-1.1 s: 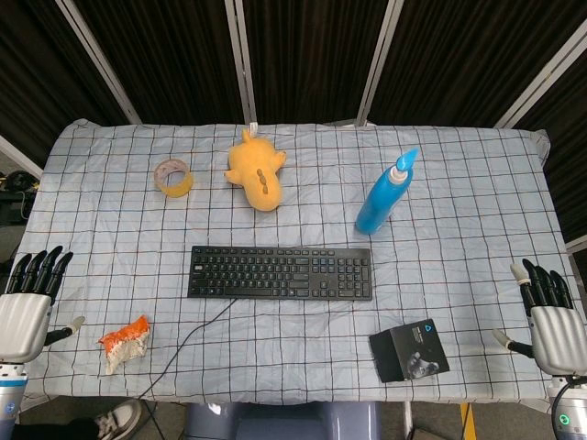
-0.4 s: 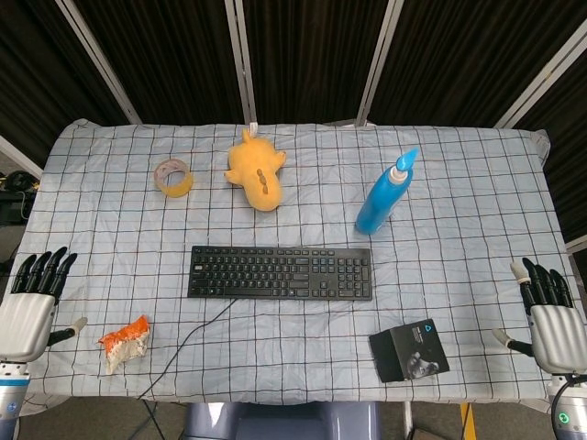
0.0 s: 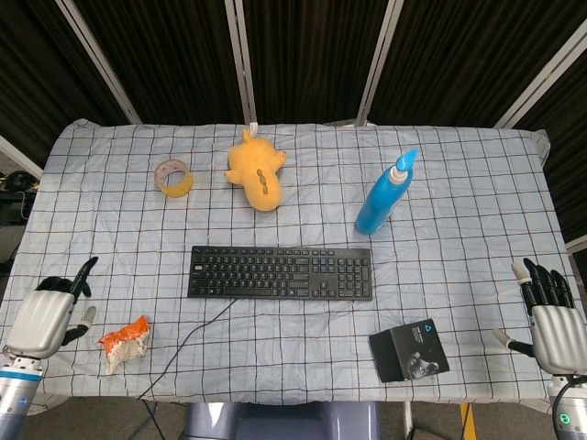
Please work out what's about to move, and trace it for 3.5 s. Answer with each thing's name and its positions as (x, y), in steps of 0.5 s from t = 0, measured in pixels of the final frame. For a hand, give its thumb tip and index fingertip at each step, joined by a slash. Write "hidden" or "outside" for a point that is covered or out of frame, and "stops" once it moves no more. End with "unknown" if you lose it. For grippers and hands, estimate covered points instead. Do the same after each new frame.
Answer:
left robot hand: (93, 308)/(96, 258) (133, 321)/(156, 286) (161, 320)/(183, 291) (180, 319)/(198, 292) (182, 317)/(199, 290) (186, 319)/(202, 291) (186, 320)/(201, 292) (186, 312)/(201, 287)

